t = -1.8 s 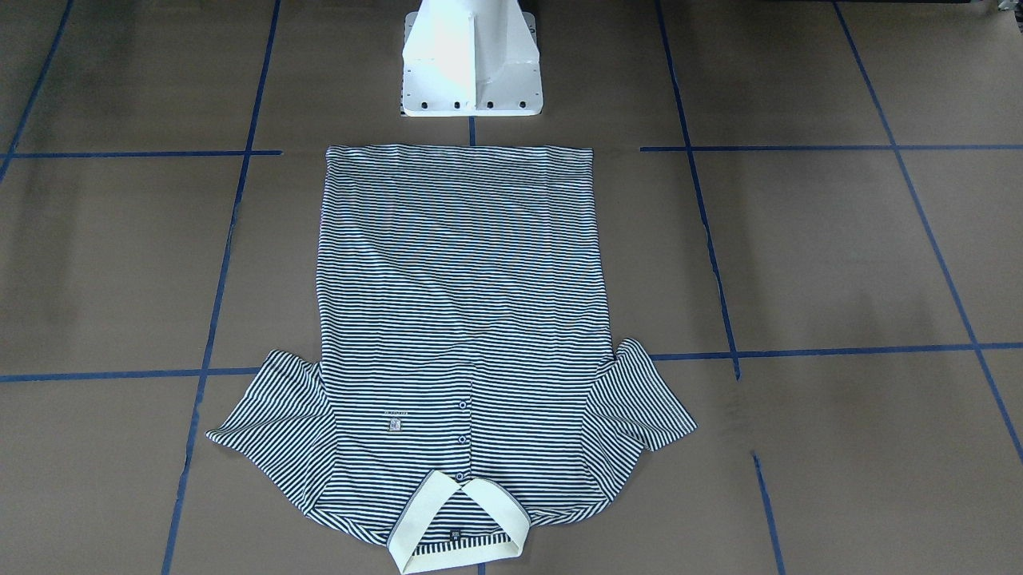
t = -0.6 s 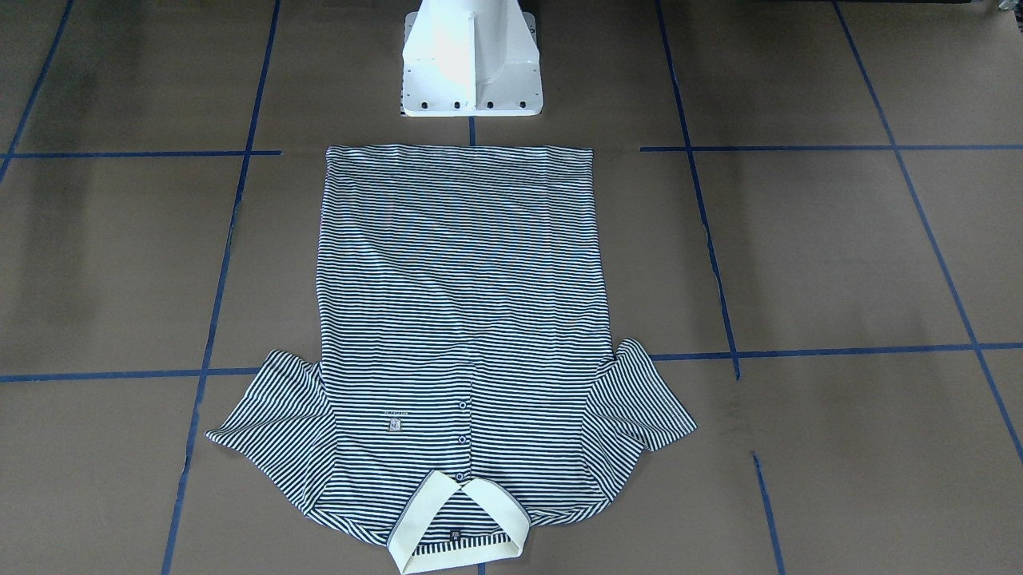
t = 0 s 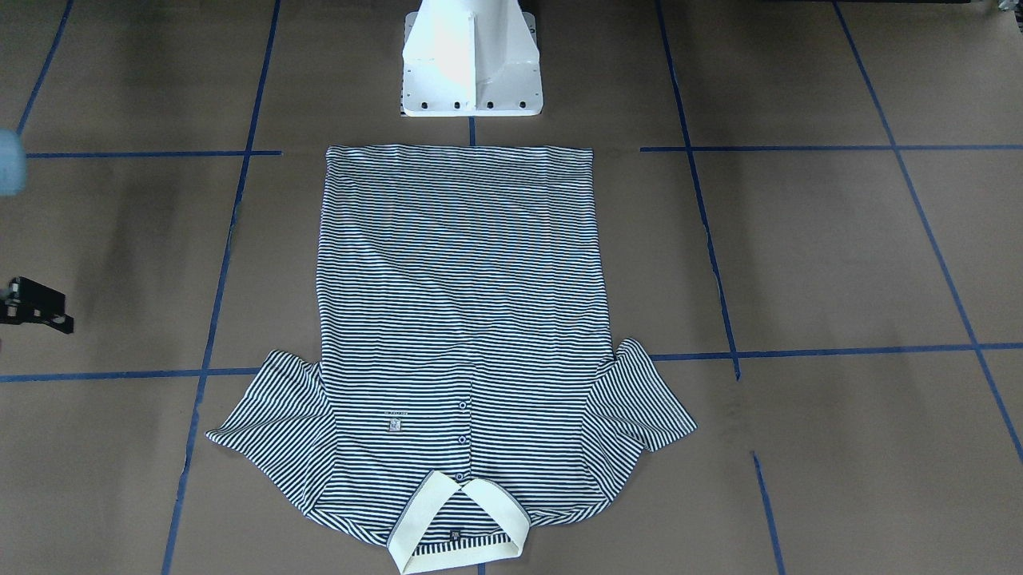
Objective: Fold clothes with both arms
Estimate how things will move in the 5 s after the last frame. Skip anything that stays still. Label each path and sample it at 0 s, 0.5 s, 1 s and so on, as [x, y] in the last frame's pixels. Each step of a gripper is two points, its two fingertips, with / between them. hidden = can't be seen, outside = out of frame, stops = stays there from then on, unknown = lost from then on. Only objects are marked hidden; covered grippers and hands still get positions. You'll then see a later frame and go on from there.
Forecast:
robot's left gripper: outside outside outside outside outside outside outside outside outside outside/[1014, 189] outside/[983, 240]
robot's right gripper: [67, 325]/[0, 344] [192, 403]/[128, 418] [226, 437]/[175, 445] [232, 440]/[192, 444] [238, 434]/[202, 438] [225, 433]/[222, 434] [258, 404]/[258, 404] [375, 387]/[375, 387] [408, 434]/[408, 434] [422, 431]/[386, 430] [409, 401]/[349, 404]

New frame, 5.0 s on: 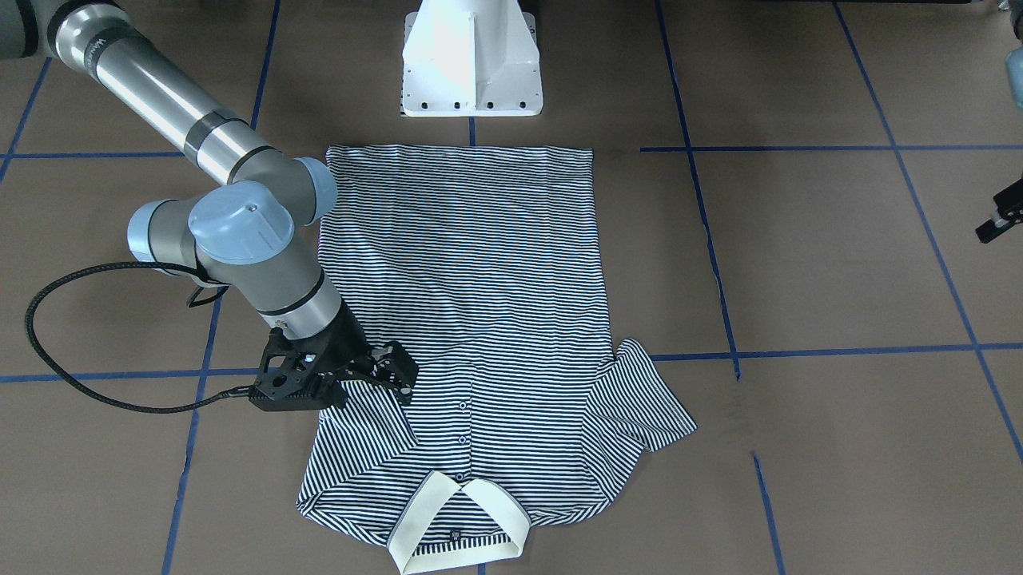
robot's left gripper: outside/[981, 241] [850, 350]/[794, 347] [752, 394]/[696, 392] [716, 417]/[666, 415] [704, 424]/[663, 422] [702, 428]/[671, 426] [698, 429]/[676, 428] [681, 430]/[680, 430] [631, 412]/[631, 412] [558, 401]/[557, 401] [553, 420]/[553, 420]
robot's right gripper: [408, 401]/[349, 403] [343, 374]/[287, 377] [303, 355]/[249, 359] [293, 350]/[239, 354] stops

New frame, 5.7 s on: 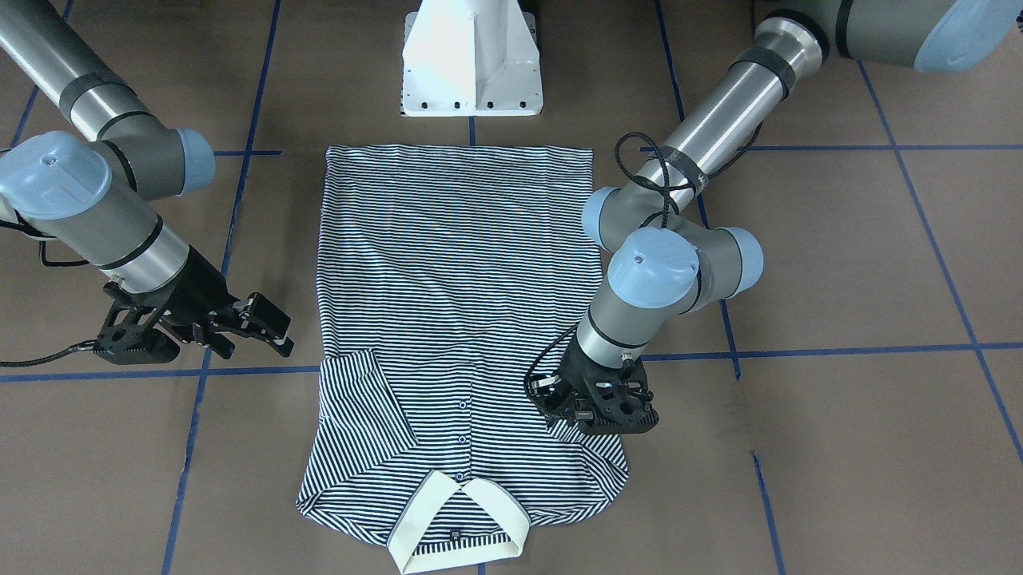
robot's left gripper: [563, 423]/[548, 423] [566, 359]/[513, 354] [590, 310]/[539, 300] [613, 285]/[563, 274] [616, 285]/[567, 275] [613, 282]/[564, 273] [610, 280]/[562, 272] [606, 276]/[558, 269] [584, 222]/[540, 220] [598, 176]/[555, 181] [602, 159]/[564, 166]
robot's right gripper: [289, 351]/[235, 353] [272, 314]/[221, 313] [295, 238]/[251, 234] [327, 180]/[291, 173] [363, 159]/[330, 149] [362, 155]/[331, 145] [351, 156]/[334, 149] [339, 152]/[338, 151] [343, 145]/[342, 144] stops

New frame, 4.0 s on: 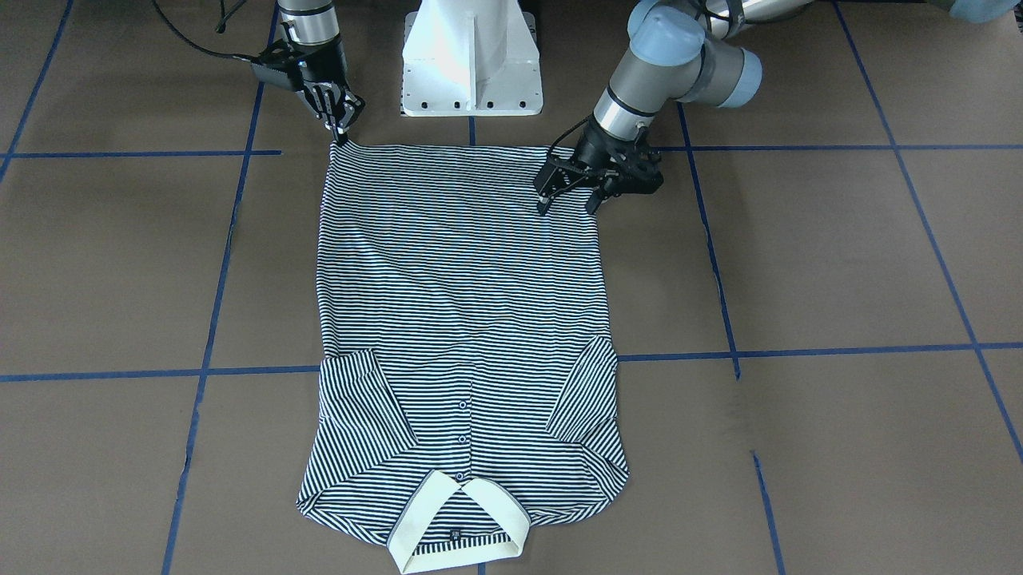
striped polo shirt: [464, 353] [464, 353] [464, 353] [464, 353] [465, 344] [469, 322] [473, 300] [478, 316] [482, 351] [483, 358] [485, 364]
robot's left gripper: [585, 217]/[540, 216] [599, 175]/[556, 180] [601, 158]/[565, 165] [596, 157]/[568, 162] [581, 157]/[580, 157] [586, 108]/[585, 108] [577, 72]/[576, 72] [583, 136]/[582, 136] [607, 269]/[606, 269] [638, 359]/[637, 359] [651, 390]/[650, 391]
robot's right gripper: [343, 145]/[343, 144] [344, 144]/[343, 143] [344, 144]/[343, 143] [343, 144]/[343, 144] [344, 143]/[343, 143] [350, 116]/[349, 115] [341, 91]/[340, 91] [346, 145]/[345, 145] [330, 282]/[329, 282] [335, 396]/[334, 396] [333, 436]/[332, 435]

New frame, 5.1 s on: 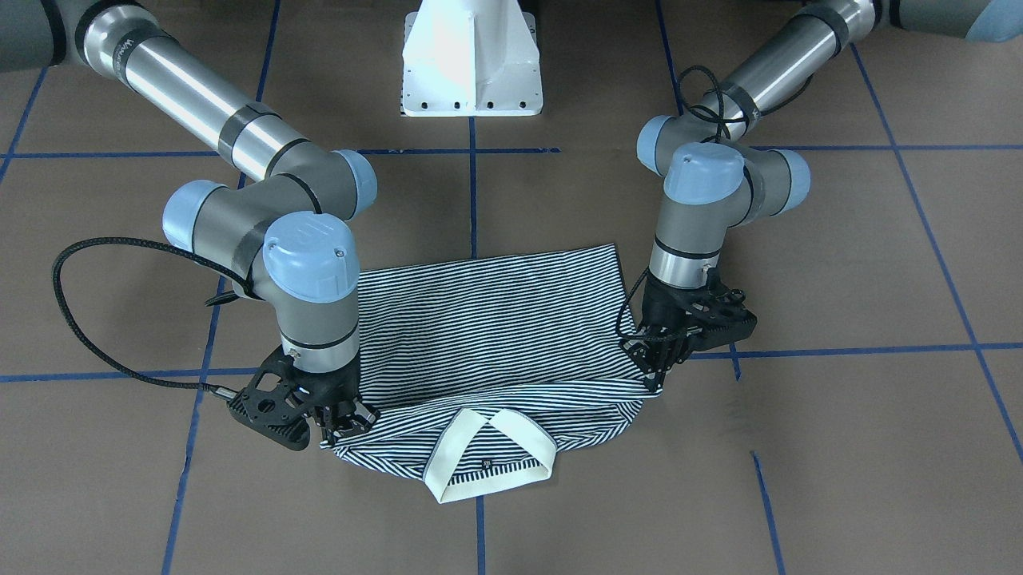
striped polo shirt: [486, 366] [486, 366] [486, 366] [486, 366] [486, 366] [486, 366] [486, 366] [486, 366] [466, 336] [441, 298] [415, 260]
robot's left gripper: [652, 392]/[651, 392] [652, 392]/[650, 393] [650, 392]/[649, 392] [651, 389]/[647, 390] [659, 368]/[653, 369] [652, 357]/[645, 358] [647, 354]/[639, 355] [649, 354]/[642, 355] [651, 355]/[644, 356] [650, 355]/[643, 356] [638, 345]/[631, 346]
robot's right gripper: [338, 441]/[337, 440] [344, 438]/[340, 435] [351, 434]/[327, 422] [349, 414]/[322, 403] [336, 357]/[300, 343] [354, 303]/[322, 285] [345, 292]/[315, 274] [351, 286]/[322, 270] [340, 281]/[334, 278] [334, 261]/[333, 261] [332, 139]/[331, 139]

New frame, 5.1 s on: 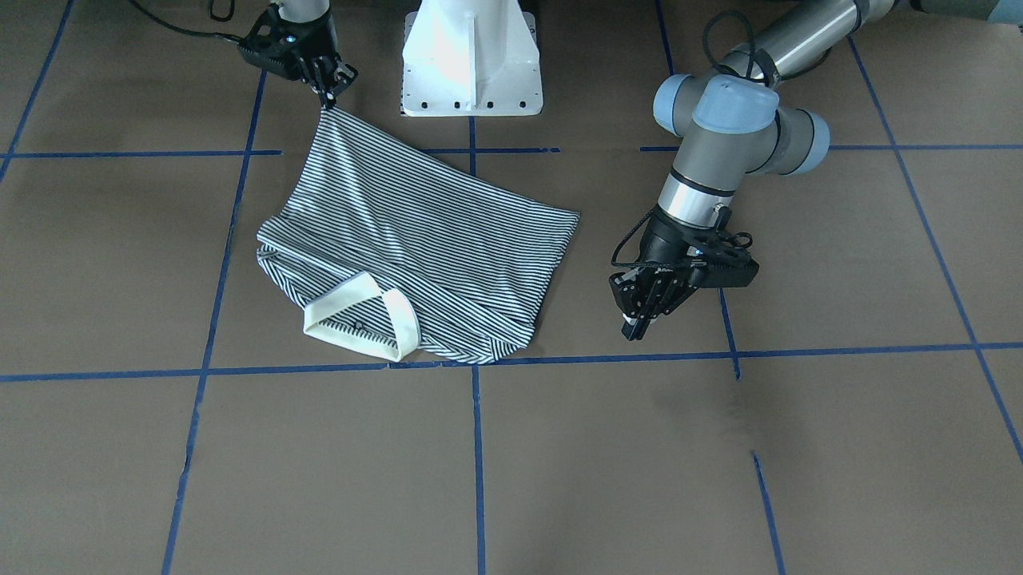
striped polo shirt: [408, 249] [404, 239] [401, 230] [401, 230] [409, 234] [430, 244] [451, 255] [472, 270] [493, 295] [514, 320] [518, 324]
robot's left gripper: [633, 340]/[626, 340] [605, 294]/[596, 294] [579, 213]/[562, 214] [569, 197]/[548, 199] [571, 202]/[552, 204] [563, 206]/[563, 206] [590, 240]/[590, 240] [633, 361]/[632, 361] [646, 447]/[642, 448] [671, 392]/[650, 392] [672, 374]/[652, 374]
robot's right gripper: [332, 108]/[331, 107] [345, 57]/[322, 47] [339, 86]/[295, 63] [320, 108]/[278, 83] [317, 111]/[275, 86] [317, 112]/[275, 87] [318, 114]/[276, 88] [319, 114]/[276, 88] [336, 120]/[294, 95] [397, 151]/[355, 128] [440, 182]/[403, 157]

